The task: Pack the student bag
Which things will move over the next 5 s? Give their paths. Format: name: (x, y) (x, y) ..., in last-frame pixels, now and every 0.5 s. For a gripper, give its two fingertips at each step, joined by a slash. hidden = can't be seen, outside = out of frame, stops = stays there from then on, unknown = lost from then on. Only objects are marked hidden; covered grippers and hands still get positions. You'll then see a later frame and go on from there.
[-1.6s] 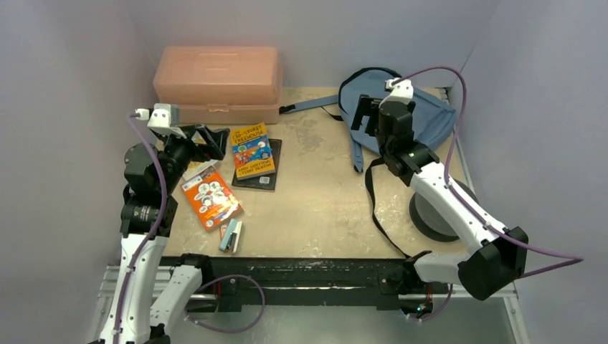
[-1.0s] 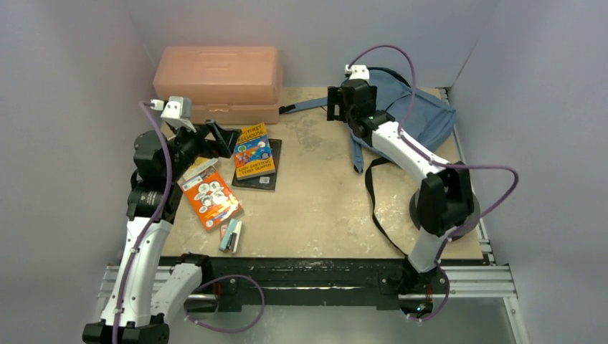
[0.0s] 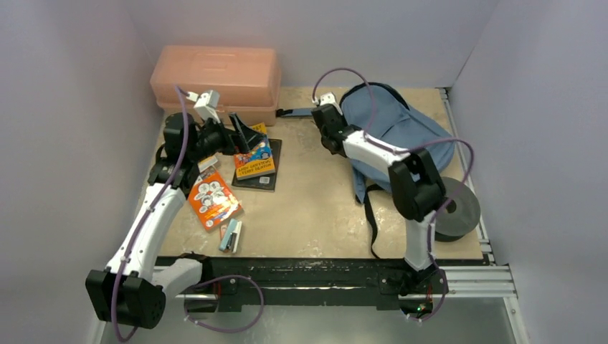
blue backpack: (395, 136) (389, 129) (383, 121) (330, 130) (320, 142) (324, 153) (325, 159) (326, 160) (326, 160) (326, 160) (333, 162)
dark grey spool: (447, 208) (454, 219) (461, 229) stops
robot's left gripper: (247, 136)/(265, 135) (287, 166)/(302, 160) (283, 156)/(299, 150) (275, 151)/(290, 145) (280, 172)/(297, 160) (285, 172)/(285, 172) (286, 182)/(286, 182) stops
robot's right gripper: (345, 131)/(345, 131) (341, 174)/(341, 174) (352, 107)/(352, 107) (322, 136)/(322, 136) (315, 175)/(315, 175) (301, 193)/(317, 182) (331, 191)/(341, 189) (324, 197)/(333, 192) (323, 194)/(331, 190) (328, 190)/(328, 190) (319, 183)/(319, 183)

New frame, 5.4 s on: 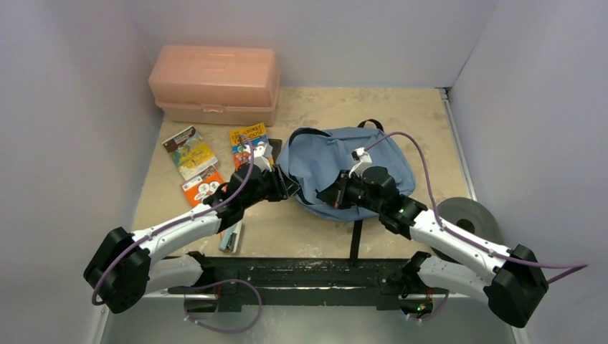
blue backpack: (346, 173) (345, 178) (347, 177) (345, 169) (345, 166) (345, 166) (345, 166) (345, 166) (347, 161) (351, 153) (357, 154)
robot's left gripper: (293, 187)/(299, 186) (276, 194)/(292, 193) (310, 209)/(327, 209) (311, 211)/(330, 214) (327, 199)/(339, 201) (322, 205)/(331, 205) (318, 200)/(326, 200) (324, 204)/(327, 204) (314, 192)/(314, 192) (330, 182)/(330, 182) (350, 182)/(350, 182)
robot's right gripper: (317, 195)/(317, 195) (315, 205)/(327, 202) (339, 224)/(358, 240) (341, 215)/(347, 226) (349, 219)/(349, 219) (349, 217)/(349, 217) (349, 217)/(349, 217) (349, 217)/(349, 217) (356, 208)/(356, 208) (364, 199)/(372, 204) (360, 190)/(377, 210)

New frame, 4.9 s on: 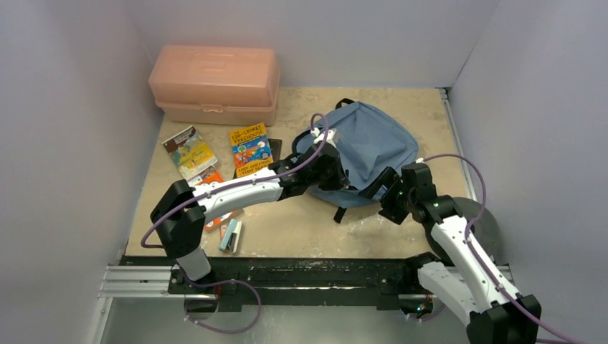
robot's left gripper: (349, 182)/(349, 182) (350, 184)/(350, 184) (305, 167)/(305, 167) (316, 174)/(316, 174) (315, 177)/(315, 177) (316, 179)/(316, 179) (315, 178)/(315, 178) (316, 176)/(316, 176) (317, 177)/(317, 177) (318, 173)/(318, 173) (307, 163)/(307, 163)
robot's right gripper: (361, 193)/(378, 210) (356, 189)/(359, 195) (372, 188)/(372, 188) (349, 164)/(366, 164) (327, 182)/(336, 174) (321, 184)/(330, 176) (324, 186)/(335, 178) (321, 190)/(332, 180) (318, 189)/(327, 181) (318, 193)/(328, 185) (326, 189)/(326, 189)

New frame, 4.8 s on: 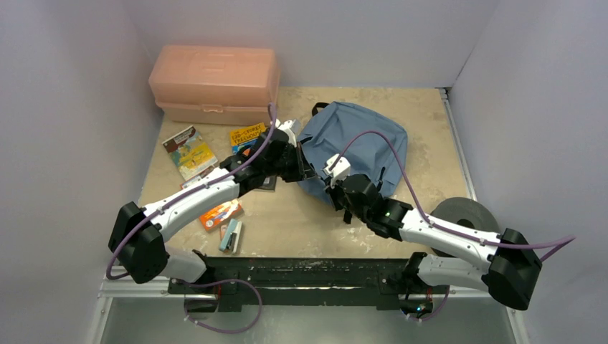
blue backpack: (352, 155) (350, 156) (351, 157) (351, 161) (351, 164) (351, 165) (351, 165) (351, 167) (351, 169) (351, 170) (347, 173)
robot's left gripper: (315, 173)/(315, 173) (293, 138)/(293, 138) (304, 131)/(304, 131) (274, 144)/(295, 139) (305, 179)/(316, 176) (297, 178)/(311, 175) (300, 182)/(310, 180) (315, 170)/(315, 170) (318, 156)/(318, 156) (320, 158)/(320, 158) (301, 168)/(309, 163)
robot's right gripper: (326, 187)/(326, 187) (328, 194)/(328, 194) (326, 197)/(326, 197) (316, 216)/(330, 207) (315, 202)/(336, 194) (318, 204)/(339, 197) (321, 203)/(342, 196) (325, 196)/(346, 189) (321, 183)/(341, 173) (322, 188)/(343, 177) (349, 160)/(349, 160)

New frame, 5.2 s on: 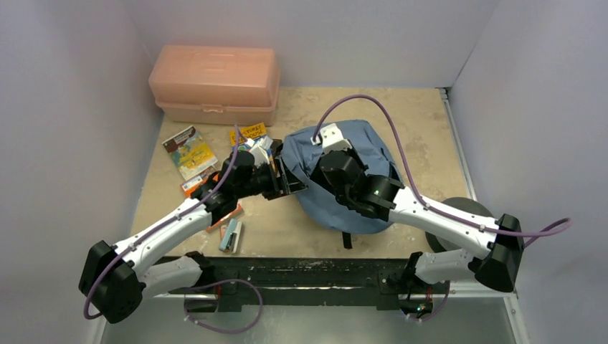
blue backpack: (343, 176) (347, 177) (358, 171) (373, 162) stops
robot's left gripper: (295, 190)/(306, 186) (304, 170)/(317, 166) (278, 173)/(299, 169) (215, 179)/(239, 167) (221, 179)/(239, 164) (224, 158)/(240, 142) (235, 153)/(250, 140) (244, 145)/(251, 138) (255, 143)/(257, 141) (247, 154)/(249, 152) (238, 166)/(240, 163)
robot's right gripper: (349, 149)/(349, 149) (353, 156)/(353, 156) (355, 152)/(355, 152) (347, 146)/(362, 143) (272, 158)/(292, 150) (259, 161)/(277, 155) (272, 157)/(272, 157) (274, 153)/(274, 153) (274, 151)/(274, 151) (267, 184)/(284, 166) (245, 193)/(263, 170)

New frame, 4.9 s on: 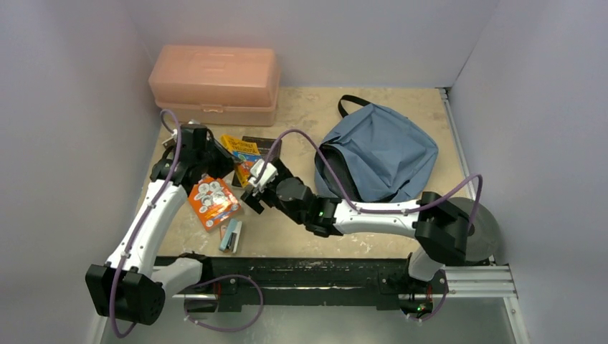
blue backpack: (376, 160) (376, 160) (376, 160) (376, 160) (376, 160) (376, 160) (376, 160) (376, 160) (374, 160) (363, 162) (360, 163)
yellow and blue paperback book: (245, 160) (241, 162) (296, 124) (278, 125) (279, 120) (279, 130) (251, 155) (270, 187) (295, 189) (324, 183) (333, 185)
robot's left gripper: (238, 165)/(241, 162) (238, 166)/(240, 163) (234, 159)/(248, 149) (261, 149)/(265, 142) (271, 143)/(275, 136) (278, 136)/(279, 134) (250, 159)/(252, 157) (261, 190)/(264, 188) (286, 192)/(288, 190) (316, 182)/(318, 180) (326, 180)/(328, 178)
robot's right gripper: (247, 191)/(266, 168) (254, 181)/(259, 177) (304, 138)/(308, 137) (296, 140)/(296, 143) (301, 133)/(299, 137) (305, 142)/(304, 145) (306, 151)/(326, 155) (340, 182)/(365, 172) (352, 154)/(352, 154) (345, 143)/(345, 143) (342, 142)/(342, 142)

